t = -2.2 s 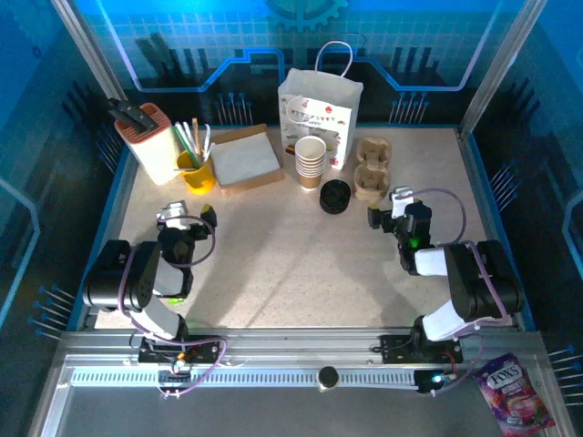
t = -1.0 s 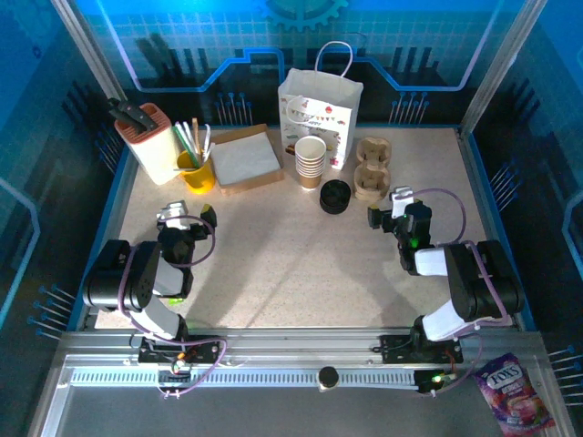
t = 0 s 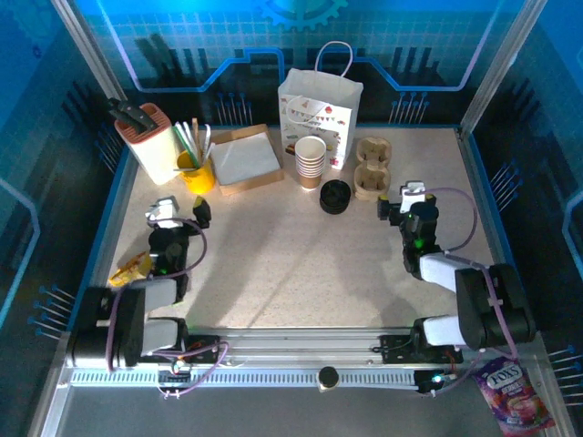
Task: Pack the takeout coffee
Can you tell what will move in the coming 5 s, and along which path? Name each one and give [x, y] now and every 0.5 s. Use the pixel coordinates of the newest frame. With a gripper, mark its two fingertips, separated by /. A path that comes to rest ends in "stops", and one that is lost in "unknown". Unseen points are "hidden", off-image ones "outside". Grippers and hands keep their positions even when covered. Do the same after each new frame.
brown paper cup: [311, 154] [311, 154] [311, 154] [311, 154] [311, 154] [311, 154] [311, 154] [310, 154] [309, 154] [307, 147] [311, 130]
robot's left gripper: [167, 204]/[198, 198] [173, 200]/[202, 191] [218, 186]/[246, 182] [251, 178]/[279, 180] [252, 179]/[281, 182] [252, 181]/[280, 184] [250, 184]/[279, 188] [250, 186]/[278, 189] [249, 185]/[278, 189] [247, 186]/[276, 190] [244, 182]/[274, 186]
robot's right gripper: [387, 195]/[419, 195] [401, 192]/[434, 199] [365, 173]/[398, 172] [340, 151]/[362, 150] [325, 147]/[338, 146] [318, 144]/[326, 143] [320, 144]/[326, 144] [321, 145]/[325, 145] [323, 145]/[323, 145] [320, 137]/[320, 137] [322, 122]/[323, 122]

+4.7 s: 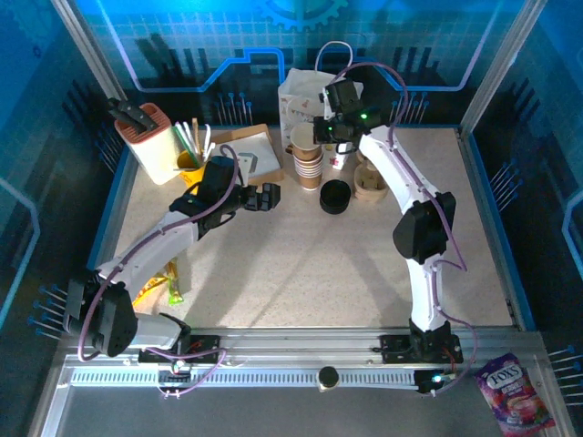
brown paper cup: [306, 142] [314, 122] [294, 207] [268, 240] stops
robot's left gripper: [246, 186]/[276, 190] [237, 182]/[266, 182] [216, 191]/[243, 183] [214, 186]/[243, 180] [214, 191]/[243, 187] [217, 188]/[246, 186] [233, 163]/[265, 165] [226, 177]/[259, 180] [235, 177]/[266, 181] stops
robot's right gripper: [319, 133]/[320, 133] [331, 114]/[332, 114] [308, 201]/[308, 201] [280, 228]/[280, 228] [279, 229]/[282, 228] [283, 213]/[297, 205] [314, 180]/[334, 172] [324, 159]/[347, 154] [317, 155]/[335, 152] [318, 154]/[333, 151] [320, 155]/[329, 153]

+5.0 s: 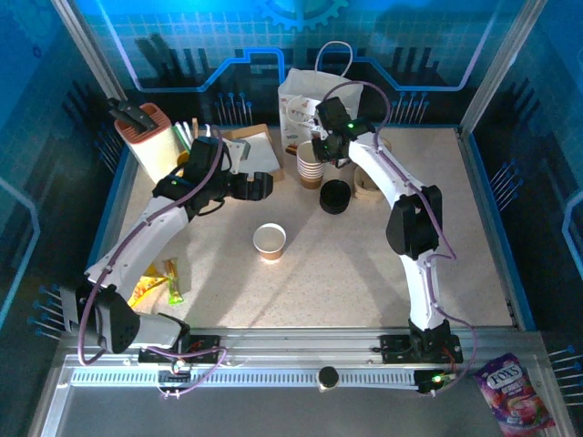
robot's right gripper: [320, 155]/[329, 153] [324, 152]/[327, 151] [325, 151]/[326, 151] [323, 151]/[323, 151] [318, 150]/[318, 150] [318, 151]/[319, 151] [317, 153]/[317, 153] stops

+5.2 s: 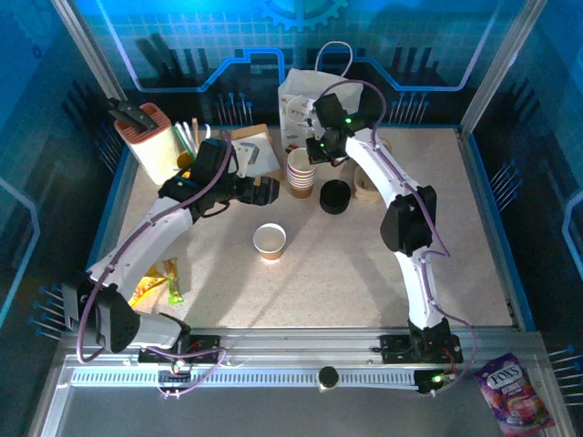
brown paper cup: [302, 167] [304, 165] [305, 155] [328, 194] [324, 234] [321, 244] stops
robot's left gripper: [246, 181]/[275, 188] [246, 181]/[275, 188] [246, 181]/[275, 187] [246, 173]/[275, 176] [247, 177]/[276, 177] [245, 176]/[274, 178] [244, 177]/[273, 180] [255, 161]/[284, 164] [251, 175]/[280, 180] stops
robot's right gripper: [314, 158]/[315, 158] [316, 156]/[317, 156] [318, 144]/[318, 144] [346, 167]/[346, 167] [337, 231]/[337, 231] [333, 235]/[334, 235] [327, 229]/[340, 224] [336, 198]/[352, 194] [340, 194]/[351, 191] [343, 191]/[352, 189] [344, 190]/[350, 187]

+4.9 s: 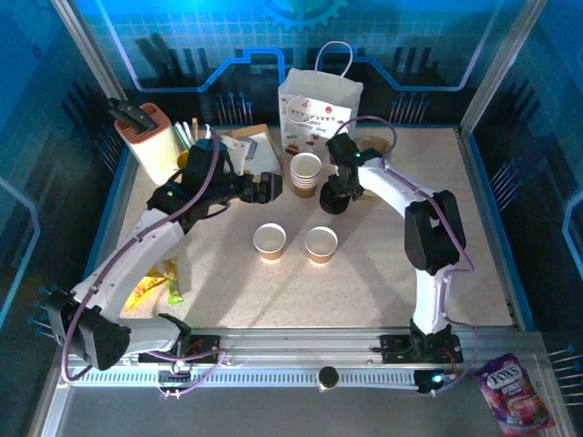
black plastic cup lid: [335, 193] [335, 193] [333, 193] [330, 185] [327, 177] [324, 168] [296, 164] [283, 160] stops
robot's left gripper: [251, 174]/[280, 181] [251, 172]/[280, 180] [251, 173]/[280, 181] [251, 174]/[280, 181] [251, 174]/[280, 181] [253, 165]/[276, 167] [270, 163]/[274, 148] [275, 163]/[276, 144] stops
robot's right gripper: [344, 190]/[350, 187] [344, 190]/[350, 188] [345, 191]/[349, 189] [346, 189]/[348, 188] [355, 183]/[357, 183] [335, 169]/[336, 169] [302, 166]/[302, 167] [288, 164]/[288, 165] stops

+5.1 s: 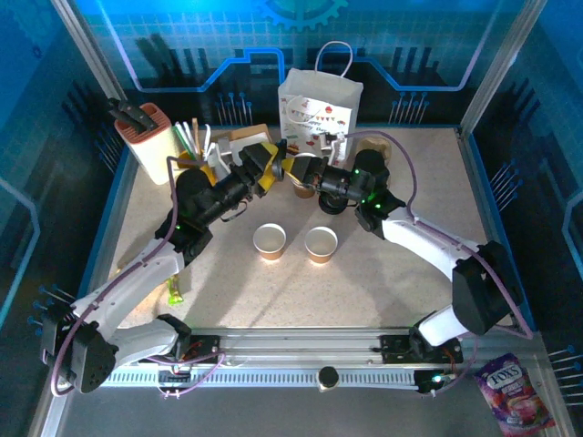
black plastic cup lid: [279, 160] [279, 161] [270, 166] [257, 190] [259, 221] [269, 231] [270, 235] stops
robot's left gripper: [276, 166]/[277, 149] [277, 167]/[277, 151] [275, 167]/[275, 153] [245, 191]/[253, 179] [250, 221]/[272, 223] [254, 224]/[277, 230] [256, 227]/[279, 234] [257, 229]/[282, 237] [257, 230]/[282, 239] [254, 227]/[282, 235] [235, 235]/[259, 229]
robot's right gripper: [283, 165]/[283, 165] [282, 166]/[282, 166] [281, 166]/[282, 167] [305, 160]/[309, 166] [319, 174]/[332, 176] [331, 175]/[345, 178] [330, 179]/[343, 182] [328, 180]/[341, 184] [327, 181]/[340, 185] [324, 187]/[338, 189] [280, 226]/[294, 216]

